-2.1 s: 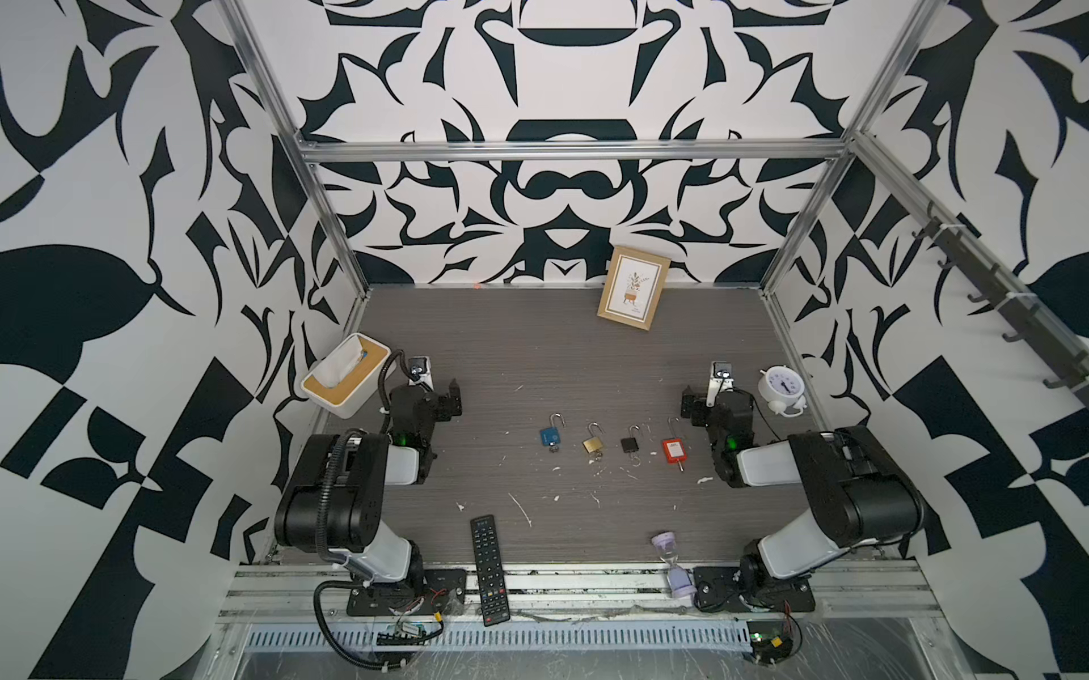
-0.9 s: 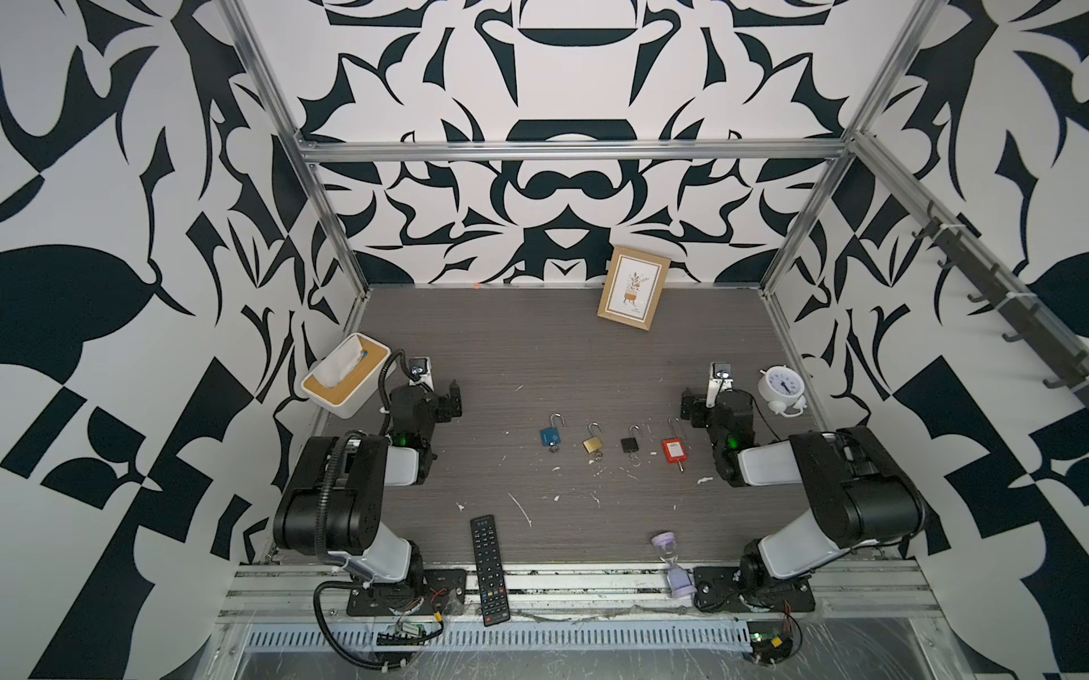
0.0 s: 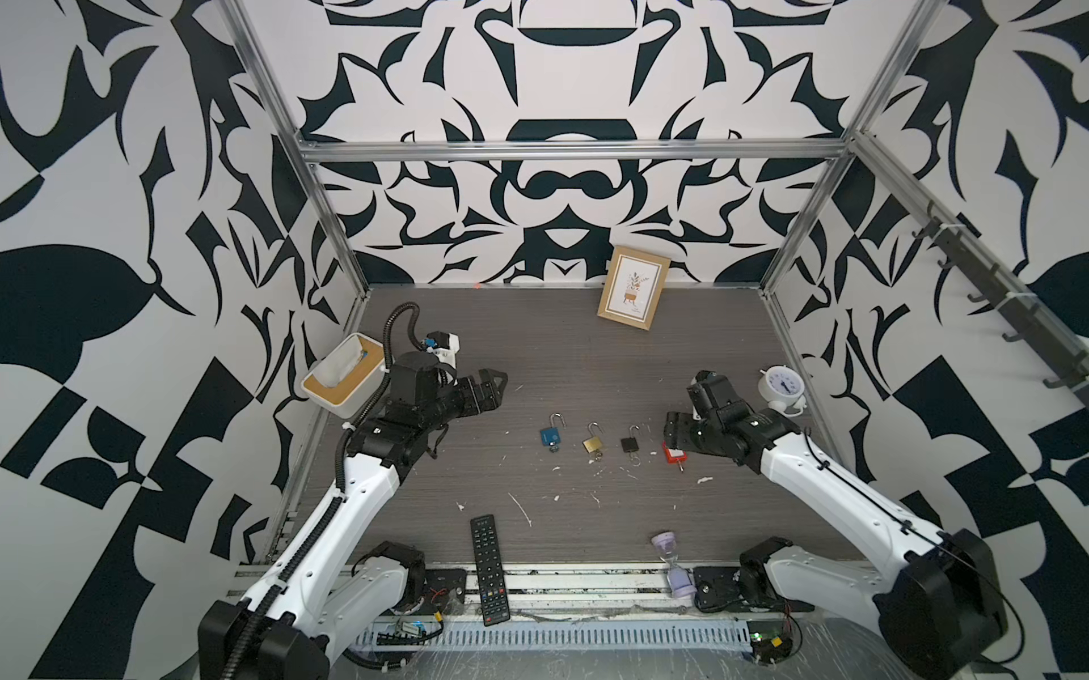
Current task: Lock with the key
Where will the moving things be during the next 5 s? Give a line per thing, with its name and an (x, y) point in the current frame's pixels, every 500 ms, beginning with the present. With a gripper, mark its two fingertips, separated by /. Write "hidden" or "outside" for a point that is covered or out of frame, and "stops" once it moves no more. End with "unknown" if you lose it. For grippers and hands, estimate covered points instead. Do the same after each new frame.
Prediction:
red padlock: (672, 447) (672, 447) (672, 447) (672, 447) hidden hidden (589, 406) (559, 419) (543, 422) (546, 415) hidden
robot's left gripper: (468, 384)/(506, 377) (482, 393)/(517, 387) (485, 402)/(518, 396) (486, 405)/(519, 399) (489, 410)/(521, 404) (489, 413)/(521, 408) (524, 417)/(547, 413) (525, 411)/(549, 407) (535, 411)/(553, 409) (541, 410)/(554, 408) (550, 413)/(558, 411)
robot's right gripper: (668, 431)/(706, 437) (666, 447)/(698, 452) (664, 452)/(688, 455) (663, 452)/(686, 453) (665, 451)/(684, 451) (664, 445)/(681, 444) (589, 417)/(601, 407) (560, 435)/(569, 422) (548, 432)/(557, 418) stops

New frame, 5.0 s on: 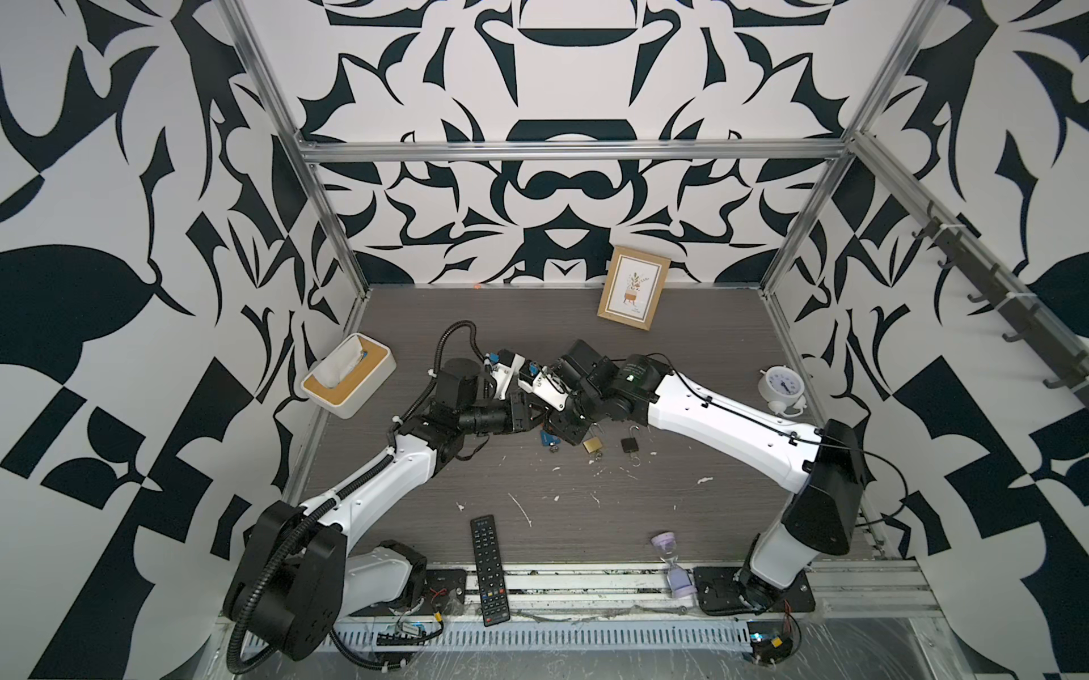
red padlock: hidden hidden hidden hidden (555, 415) (553, 393) (552, 382) (551, 381) (550, 381) (556, 376) (585, 365)
small silver key: hidden hidden hidden hidden (577, 422) (574, 394) (572, 382) hidden hidden hidden hidden
robot's left gripper: (550, 413)/(558, 411) (552, 412)/(557, 411) (553, 415)/(558, 413) (552, 415)/(558, 414) (550, 412)/(556, 409) (550, 385)/(553, 380) (547, 377)/(549, 372) (546, 376)/(547, 371) (546, 376)/(548, 371) (547, 375)/(549, 370) (514, 374)/(541, 370)
robot's right gripper: (547, 428)/(557, 413) (548, 426)/(558, 411) (550, 427)/(559, 411) (550, 427)/(559, 411) (557, 410)/(580, 386) (581, 359)/(599, 368) (567, 361)/(576, 370) (558, 373)/(566, 381) (553, 375)/(558, 381) (553, 375)/(556, 378) (600, 357)/(603, 362)

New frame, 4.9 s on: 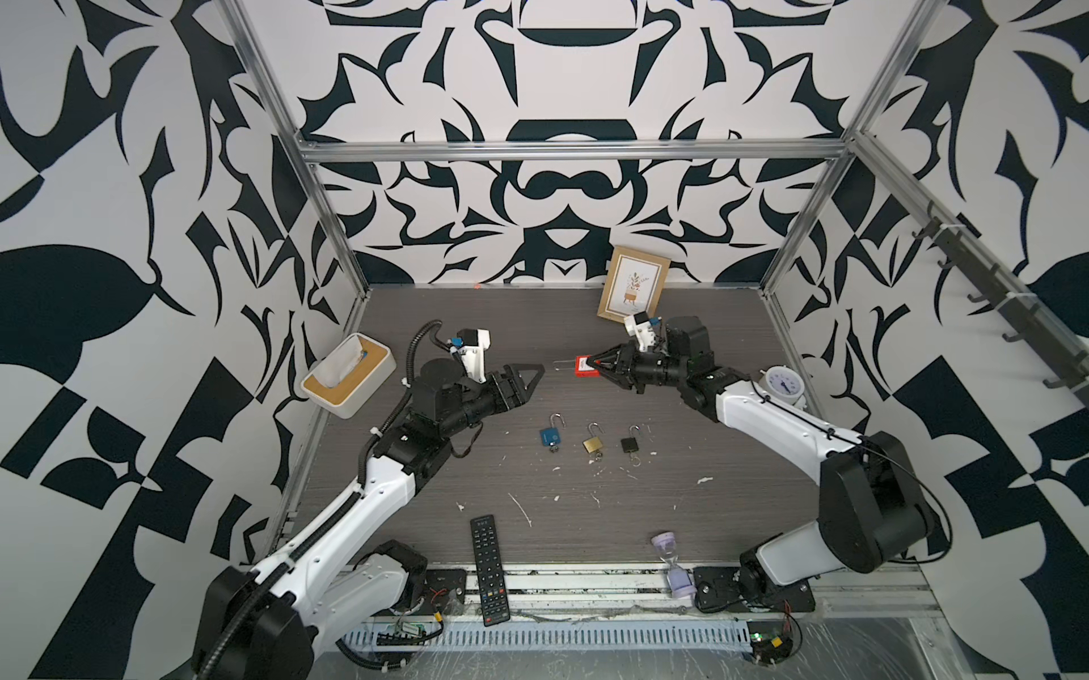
robot's left gripper: (521, 376)/(543, 369) (535, 382)/(560, 390) (556, 379)/(569, 389) (562, 378)/(571, 385) (564, 378)/(570, 382) (569, 378)/(570, 379) stops

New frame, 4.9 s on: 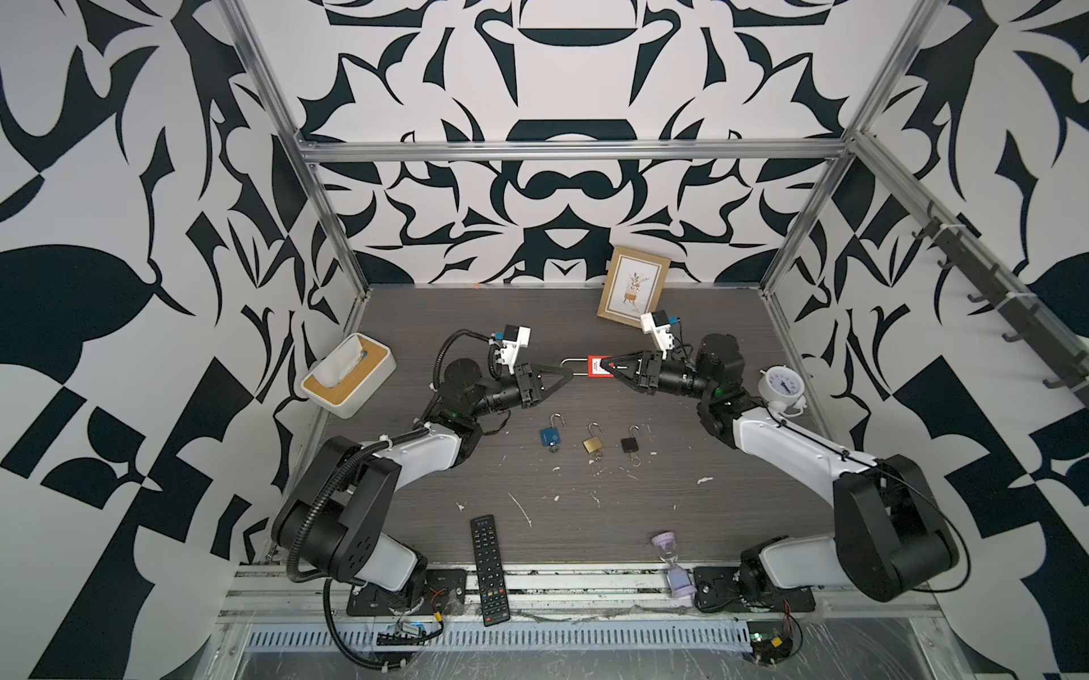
red padlock: (596, 365) (584, 370) (579, 377) (578, 380) (581, 381) (583, 382) (584, 378) (580, 376) stops

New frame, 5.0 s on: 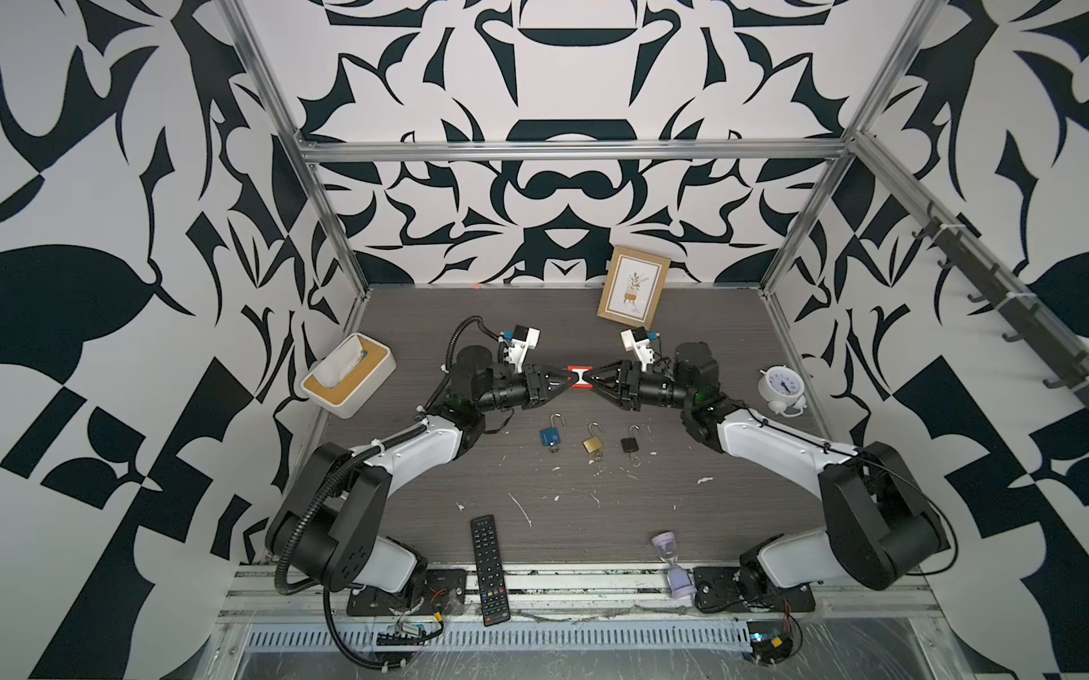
small silver key: hidden (597, 381) (597, 379) (594, 374) (597, 377) (596, 377) (596, 381) (596, 382) (601, 384) (619, 390) (653, 403)
robot's right gripper: (585, 375)/(590, 385) (601, 377)/(605, 391) (607, 383)/(609, 400) (602, 376)/(601, 390) (599, 366)/(595, 378) (596, 373)/(595, 376) (596, 377)/(595, 378) (595, 380)/(595, 384) (595, 382)/(595, 382) (616, 385)/(616, 386) (665, 401)/(665, 401)

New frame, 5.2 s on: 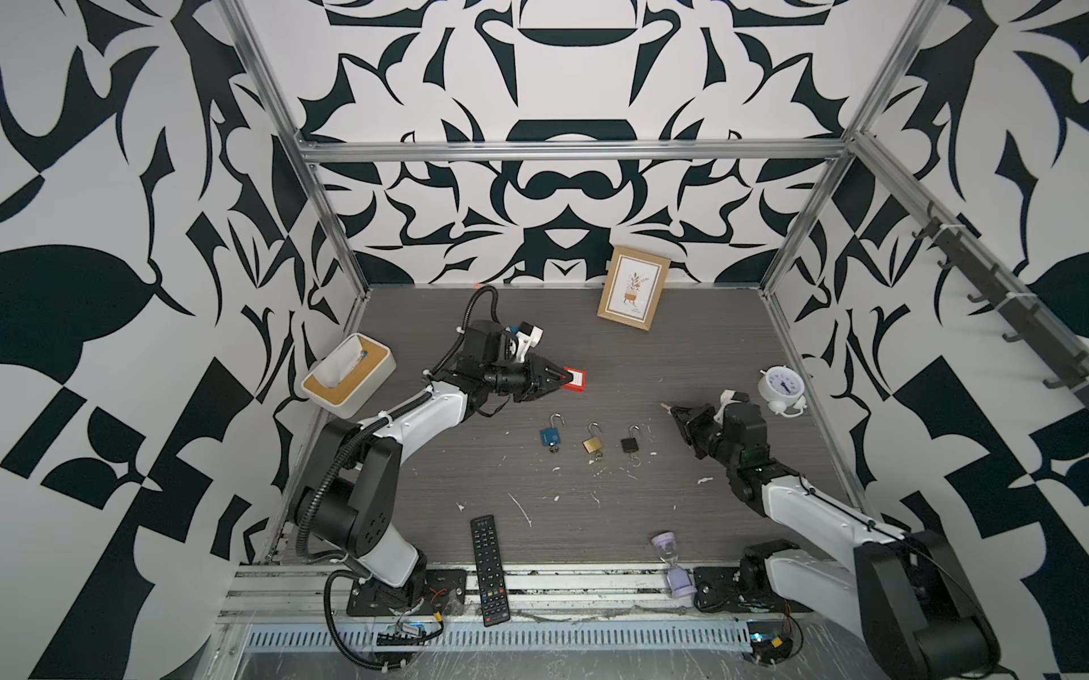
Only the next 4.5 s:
red padlock: (568, 379) (572, 377) (576, 385) (582, 393) (592, 393) (595, 389) (596, 388) (643, 389) (669, 412) (682, 427)
small silver key: (670, 410) (672, 432) stops
robot's left gripper: (568, 382)/(572, 378) (571, 381)/(575, 378) (572, 386)/(576, 383) (578, 399)/(582, 396) (593, 395)/(595, 392) (596, 393)/(598, 389) (594, 392)/(597, 386) (543, 377)/(568, 366) (540, 397)/(564, 386) (540, 398)/(564, 387)
robot's right gripper: (673, 410)/(673, 410) (676, 429)/(676, 430) (680, 432)/(685, 446) (656, 391)/(668, 403) (612, 391)/(617, 399) (603, 388)/(606, 393) (600, 382)/(601, 386) (652, 390)/(655, 395) (675, 411)/(678, 417) (691, 423)/(694, 429)

